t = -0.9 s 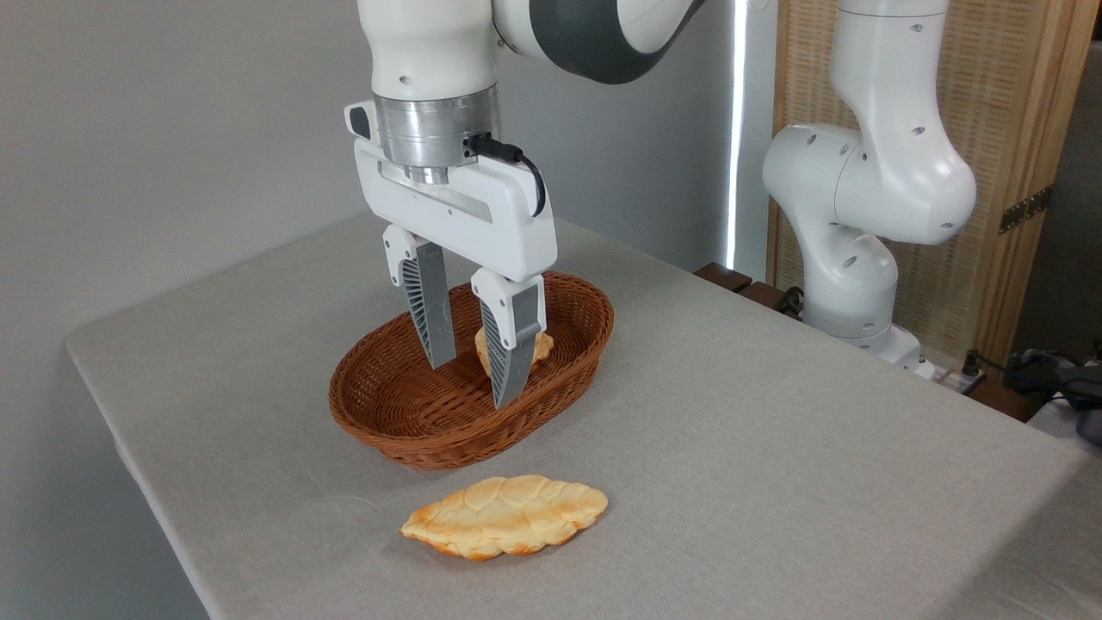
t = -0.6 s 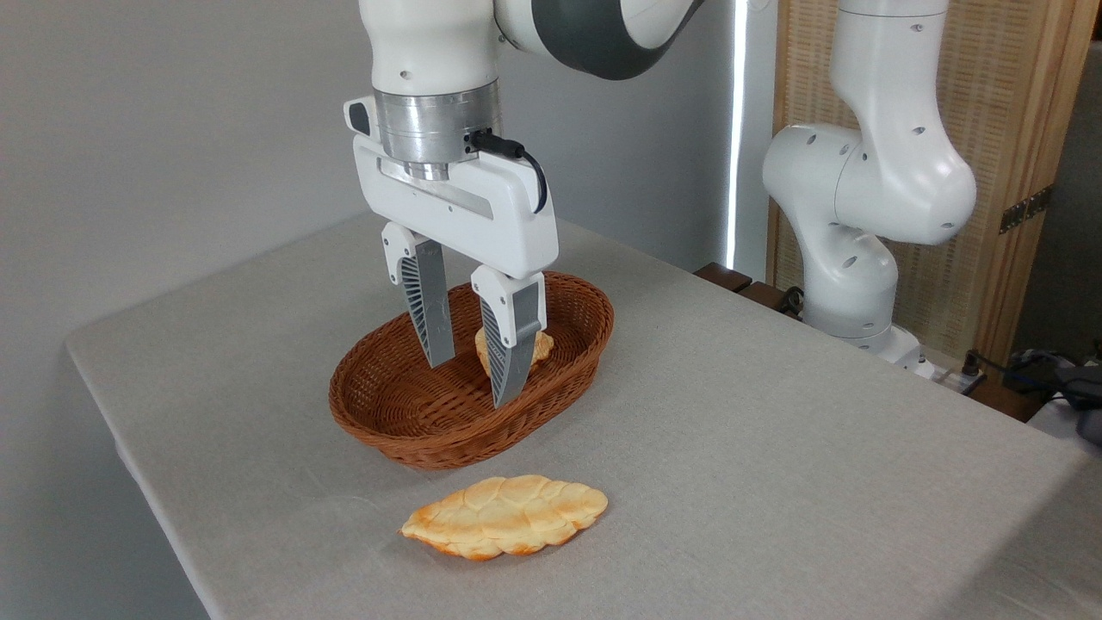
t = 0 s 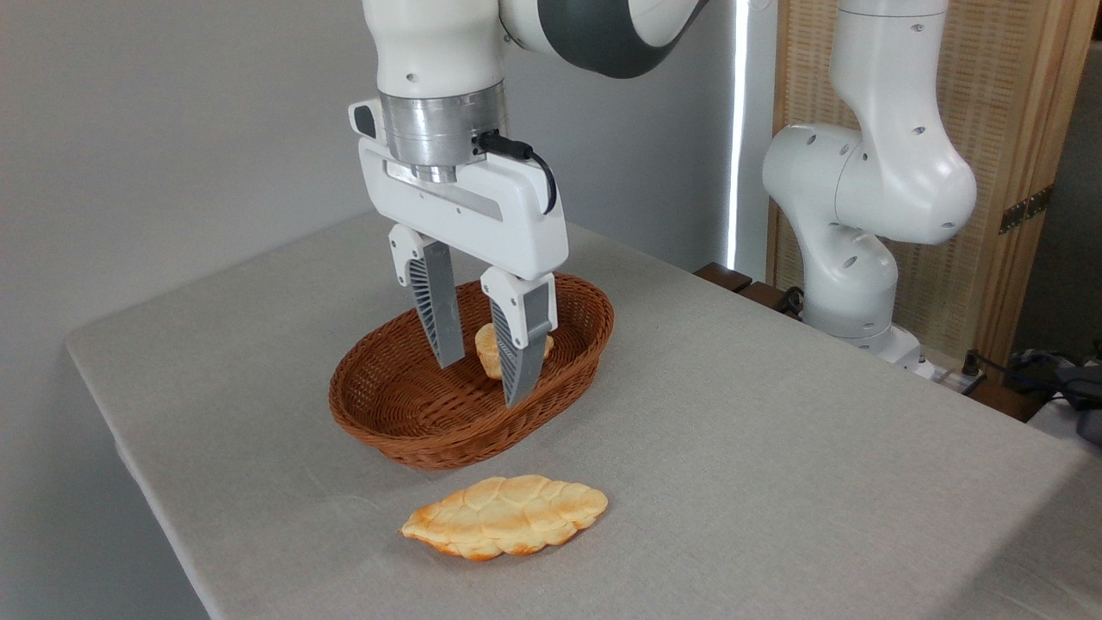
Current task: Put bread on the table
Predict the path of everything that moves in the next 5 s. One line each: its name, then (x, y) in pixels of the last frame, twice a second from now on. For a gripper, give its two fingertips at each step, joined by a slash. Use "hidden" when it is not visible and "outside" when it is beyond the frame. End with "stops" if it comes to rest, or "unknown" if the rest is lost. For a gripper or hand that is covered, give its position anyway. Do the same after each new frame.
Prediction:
small round bread roll: (513, 348) (513, 348) (513, 348) (513, 348) (513, 348) (513, 348) (511, 347) (509, 347) (534, 362) (592, 428) (606, 454)
robot gripper: (451, 362)/(518, 401) (470, 346)/(525, 387) (510, 296)/(527, 336) (510, 307)/(526, 347) (508, 319)/(520, 359) (506, 325)/(518, 363) (508, 331)/(515, 359) (505, 328)/(515, 356) (525, 341)/(553, 369) (551, 366)/(596, 408) (548, 364)/(598, 411)

